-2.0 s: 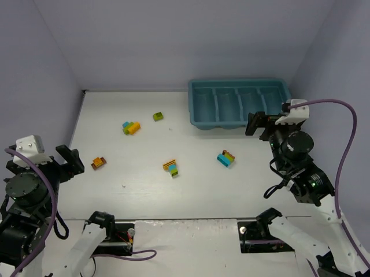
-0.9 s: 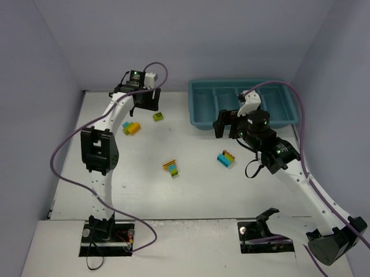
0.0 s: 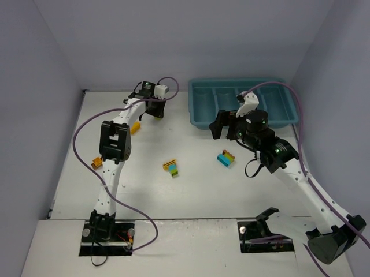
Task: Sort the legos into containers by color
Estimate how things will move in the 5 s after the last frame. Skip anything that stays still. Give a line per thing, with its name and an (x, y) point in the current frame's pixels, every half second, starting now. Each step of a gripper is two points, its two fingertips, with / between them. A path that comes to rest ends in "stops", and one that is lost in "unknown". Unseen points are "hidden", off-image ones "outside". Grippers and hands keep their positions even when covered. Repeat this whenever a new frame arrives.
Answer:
lime green square brick: (158, 117) hidden hidden (203, 116) stops
small orange square brick: (98, 162) (98, 162) (98, 162) (98, 162) (98, 162) (98, 162) (98, 162) (102, 157) (116, 155) stops
flat brown brick: (99, 164) (99, 164) (99, 164) (99, 164) (99, 164) (99, 164) (99, 164) (104, 159) (114, 157) stops
robot's left gripper: (160, 115)/(163, 116) (192, 85)/(196, 87) (196, 99)/(203, 100) (183, 98)/(195, 100) (89, 139)/(102, 134) (91, 159)/(103, 157) (96, 162)/(107, 161) (104, 158)/(106, 157) (122, 156)/(126, 154) (114, 154)/(127, 149) (116, 155)/(125, 153)
robot's right gripper: (209, 126)/(229, 123) (216, 127)/(237, 126) (223, 131)/(243, 130) (223, 135)/(244, 133) (214, 141)/(233, 137) (211, 147)/(229, 140) (213, 150)/(231, 142) stops

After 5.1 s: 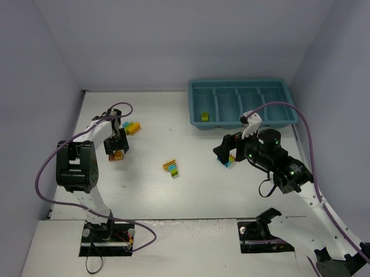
small orange square brick: (118, 154) (127, 146) (164, 121) (186, 107) (190, 103) (193, 102) (195, 101) hidden hidden hidden (229, 111)
robot's left gripper: (117, 155)/(124, 153) (123, 147)/(127, 145) (167, 122)/(170, 120) (187, 106)/(188, 103) (189, 105)/(190, 102) (192, 107)/(193, 103) (184, 115)/(190, 101) (122, 134)/(137, 122) (107, 156)/(123, 147) (105, 161)/(122, 153) (105, 164)/(122, 158)
robot's right gripper: (213, 150)/(231, 142) (211, 150)/(229, 142) (200, 137)/(213, 130) (189, 118)/(201, 112) (186, 109)/(197, 103) (188, 106)/(194, 103) (193, 103)/(197, 101) (237, 103)/(241, 103) (232, 105)/(235, 105) (225, 101)/(233, 102) (224, 99)/(234, 100)

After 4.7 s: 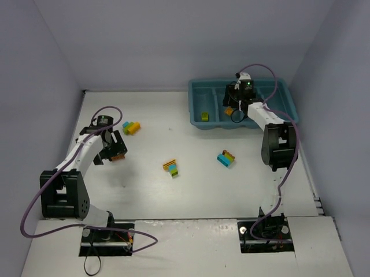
flat brown brick: (117, 156) (117, 156) (117, 156) (118, 156) (136, 131) (167, 116) (178, 110) (185, 104) hidden hidden hidden
robot's left gripper: (105, 163)/(122, 156) (108, 161)/(124, 155) (110, 160)/(126, 155) (114, 159)/(124, 156) (131, 137)/(138, 131) (172, 120)/(175, 111) (179, 113)/(181, 103) (180, 113)/(182, 102) (150, 128)/(157, 114) (133, 142)/(149, 137) (148, 152)/(165, 151)
robot's right gripper: (224, 101)/(233, 102) (218, 98)/(229, 97) (214, 112)/(226, 111) (214, 117)/(226, 114) (207, 120)/(217, 116) (182, 122)/(191, 117) (174, 115)/(182, 110) (176, 110)/(177, 109) (220, 98)/(222, 97) (250, 105)/(252, 105) (245, 110)/(253, 111)

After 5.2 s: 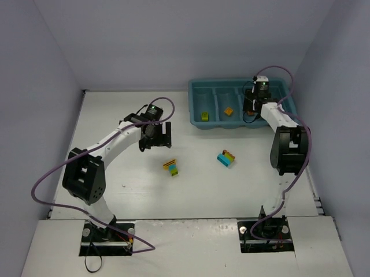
orange brick with black stripes: (169, 164) (169, 164) (169, 164) hidden hidden hidden hidden hidden hidden hidden (171, 134)
small light blue brick: (172, 168) (172, 168) (172, 168) (172, 168) (174, 161) (176, 153) (178, 138) (178, 132) stops
lime green square brick: (174, 173) (174, 173) (174, 173) (174, 173) (177, 163) (180, 154) (183, 138) (184, 132) stops
robot's left gripper: (153, 149)/(170, 148) (161, 160)/(178, 162) (159, 159)/(174, 164) (159, 163)/(168, 170) (164, 164)/(170, 170) (169, 164)/(171, 166) (174, 140)/(177, 141) stops
robot's right gripper: (245, 107)/(253, 108) (225, 103)/(234, 102) (226, 115)/(236, 115) (226, 119)/(236, 119) (226, 121)/(236, 120) (220, 128)/(228, 127) (197, 135)/(206, 134) (182, 130)/(192, 130) (179, 130)/(186, 130) (180, 131)/(183, 131) (182, 130)/(185, 130)

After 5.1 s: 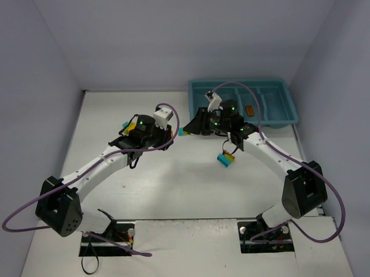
small orange square brick: hidden hidden hidden (229, 111) hidden (225, 96) stops
orange brick with black stripes: (171, 134) (186, 122) (201, 110) (216, 101) (229, 113) hidden (228, 116) (228, 116) hidden hidden hidden
small light blue brick: (181, 132) (197, 131) (212, 130) (226, 130) (230, 137) (231, 137) (223, 132) (209, 126) (200, 126) (198, 125) (198, 124)
lime green square brick: (187, 131) (202, 131) (217, 130) (230, 131) (234, 137) (235, 138) (227, 132) (215, 126) (206, 126) (203, 125) (203, 124)
robot's left gripper: (169, 140)/(172, 141) (168, 140)/(171, 141) (187, 118)/(190, 119) (220, 109)/(222, 111) (227, 118)/(230, 119) (225, 113)/(233, 117) (190, 97)/(198, 100) (188, 119)/(194, 125) (194, 123)/(199, 130) (197, 124)/(200, 130) (200, 127)/(201, 129)
robot's right gripper: (184, 130)/(187, 130) (189, 128)/(193, 128) (219, 124)/(223, 124) (229, 130)/(234, 132) (233, 134)/(237, 136) (234, 136)/(239, 137) (227, 128)/(231, 129) (213, 123)/(215, 122) (204, 124)/(205, 123) (202, 123)/(203, 121) (201, 123)/(202, 121)

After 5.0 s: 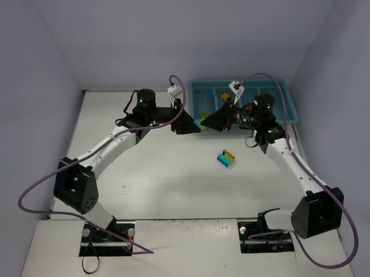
small light blue brick: (198, 123) (198, 127) (192, 125) (190, 125) (185, 124) (179, 122) (172, 120) hidden hidden hidden hidden
lime green square brick: (203, 124) (203, 127) (205, 129) (205, 129) (206, 126) (208, 122) (211, 116) (212, 112) (213, 109) (214, 106) (215, 106)
robot's left gripper: (199, 126)/(201, 130) (200, 129)/(201, 131) (194, 129)/(195, 130) (192, 128)/(193, 130) (187, 128)/(189, 130) (180, 125)/(183, 127) (171, 123)/(174, 125) (165, 121)/(169, 122) (161, 120)/(165, 121) (158, 122)/(162, 123) (156, 123)/(160, 124)
robot's right gripper: (201, 123)/(202, 121) (201, 126)/(203, 124) (204, 129)/(206, 126) (205, 128)/(206, 126) (205, 126)/(207, 124) (207, 121)/(210, 119) (210, 114)/(213, 113) (211, 111)/(214, 110) (212, 107)/(216, 107) (213, 103)/(217, 103) (213, 103)/(217, 103)

